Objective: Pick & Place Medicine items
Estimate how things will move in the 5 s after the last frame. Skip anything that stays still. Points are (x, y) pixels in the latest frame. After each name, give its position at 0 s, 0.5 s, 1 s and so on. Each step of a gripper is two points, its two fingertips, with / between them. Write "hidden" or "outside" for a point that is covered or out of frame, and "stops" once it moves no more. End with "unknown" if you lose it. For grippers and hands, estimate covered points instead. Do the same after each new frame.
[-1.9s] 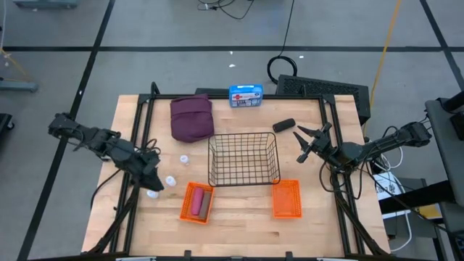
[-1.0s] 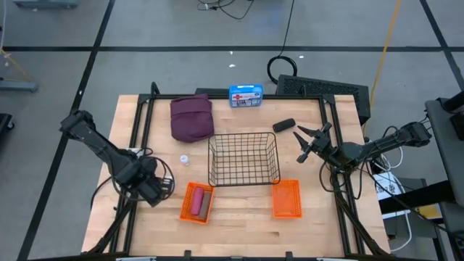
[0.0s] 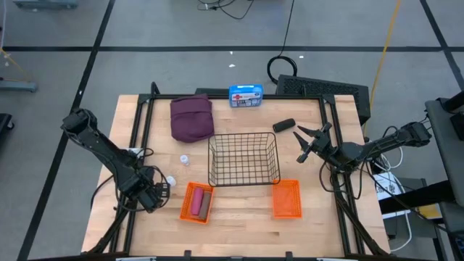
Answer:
robot's left gripper: (144, 190)/(156, 191) (146, 192)/(158, 193) (147, 192)/(158, 194) (146, 193)/(157, 195) (147, 194)/(158, 197) (150, 194)/(160, 197) (150, 197)/(157, 198) (161, 194)/(167, 196) (180, 176)/(185, 179) (195, 164)/(199, 168) (217, 152)/(220, 158)

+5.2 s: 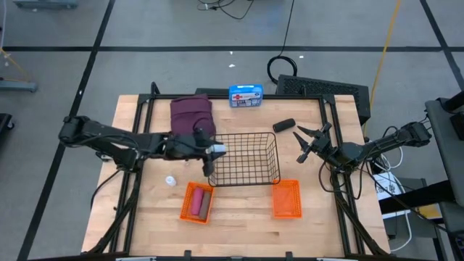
small white medicine bottle: (218, 149) (236, 151) (244, 153) (245, 154) (246, 154) (248, 150) (249, 150) (250, 150) (253, 155) (257, 152) (259, 151)
robot's left gripper: (225, 145)/(227, 152) (245, 148)/(246, 156) (252, 153)/(252, 161) (254, 153)/(253, 161) (256, 151)/(255, 160) (257, 147)/(257, 156) (257, 147)/(257, 156) (246, 136)/(248, 149) (246, 138)/(247, 151) (247, 146)/(246, 160) (255, 141)/(254, 155)
robot's right gripper: (293, 132)/(297, 127) (293, 132)/(297, 127) (291, 135)/(294, 131) (279, 145)/(279, 141) (258, 151)/(256, 144) (251, 153)/(249, 147) (251, 154)/(250, 150) (252, 151)/(250, 146) (254, 158)/(254, 150) (263, 152)/(263, 144) (261, 154)/(261, 145)

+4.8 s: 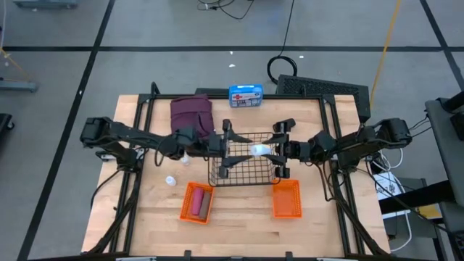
small white medicine bottle: (260, 150) (257, 153) (256, 149) (255, 150) (254, 150) (256, 152) (259, 153) (259, 152) (267, 162) (291, 191) (290, 191)
robot's left gripper: (253, 142)/(252, 157) (261, 143)/(260, 158) (260, 146)/(260, 156) (256, 144)/(256, 152) (252, 146)/(253, 153) (260, 150)/(261, 157) (261, 152)/(262, 158) (261, 152)/(262, 159) (252, 144)/(253, 159) (241, 134)/(243, 150) (242, 134)/(246, 149)
robot's right gripper: (263, 153)/(263, 144) (257, 155)/(257, 146) (255, 154)/(255, 145) (257, 155)/(257, 141) (258, 147)/(259, 135) (256, 148)/(257, 136) (259, 161)/(259, 150) (259, 156)/(259, 149) (267, 155)/(267, 148) (290, 192)/(289, 186) (291, 194)/(291, 188)

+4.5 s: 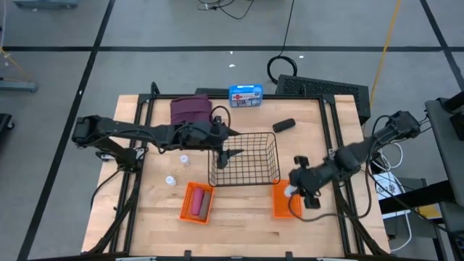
robot's left gripper: (241, 134)/(243, 150) (242, 134)/(246, 149) (242, 134)/(246, 149) (242, 134)/(246, 149) (240, 136)/(243, 152) (208, 135)/(216, 151) (183, 146)/(191, 156) (176, 155)/(183, 165) (173, 157)/(181, 168) (182, 156)/(189, 168) (184, 157)/(188, 163)
robot's right gripper: (290, 192)/(289, 186) (291, 194)/(291, 188) (290, 192)/(289, 186) (289, 193)/(289, 186) (291, 195)/(290, 181) (292, 183)/(290, 170) (290, 174)/(288, 159) (289, 170)/(288, 155) (285, 163)/(286, 148) stops

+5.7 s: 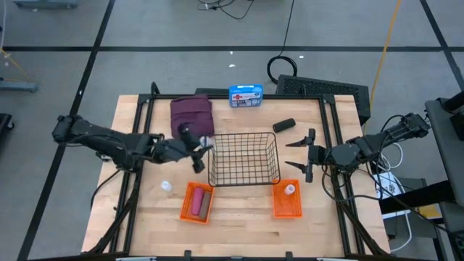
small white medicine bottle: (206, 142) (251, 165) hidden hidden hidden hidden hidden (287, 189) (285, 189) stops
robot's left gripper: (211, 139)/(213, 145) (254, 160)/(254, 167) (261, 158)/(261, 165) (261, 158)/(261, 165) (258, 158)/(258, 165) (258, 157)/(258, 166) (250, 154)/(249, 169) (244, 130)/(246, 145) stops
robot's right gripper: (284, 161)/(286, 146) (281, 162)/(283, 147) (265, 169)/(265, 154) (259, 165)/(259, 150) (255, 167)/(255, 153) (255, 163)/(254, 156) (270, 168)/(270, 161) (285, 192)/(284, 185) (282, 194)/(281, 187) (279, 191)/(278, 184) (281, 190)/(279, 184)

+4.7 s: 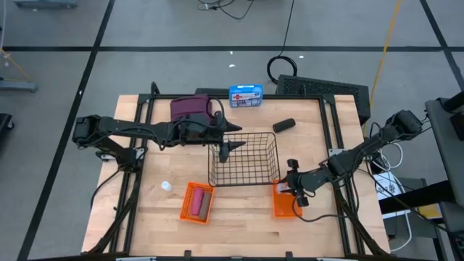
small white medicine bottle: (167, 186) (167, 186) (167, 186) (167, 186) (167, 186) (167, 186) (167, 186) (167, 186) (168, 185) (171, 183) (174, 177)
robot's left gripper: (243, 129)/(246, 142) (243, 129)/(246, 142) (243, 129)/(246, 142) (241, 128)/(244, 141) (194, 126)/(200, 139) (164, 151)/(174, 160) (147, 188)/(158, 193) (161, 191)/(171, 197) (164, 187)/(173, 193) (169, 180)/(175, 185) (174, 177)/(180, 181)
robot's right gripper: (280, 190)/(279, 184) (280, 190)/(279, 184) (279, 191)/(278, 185) (279, 195)/(276, 181) (287, 188)/(282, 173) (288, 183)/(284, 168) stops

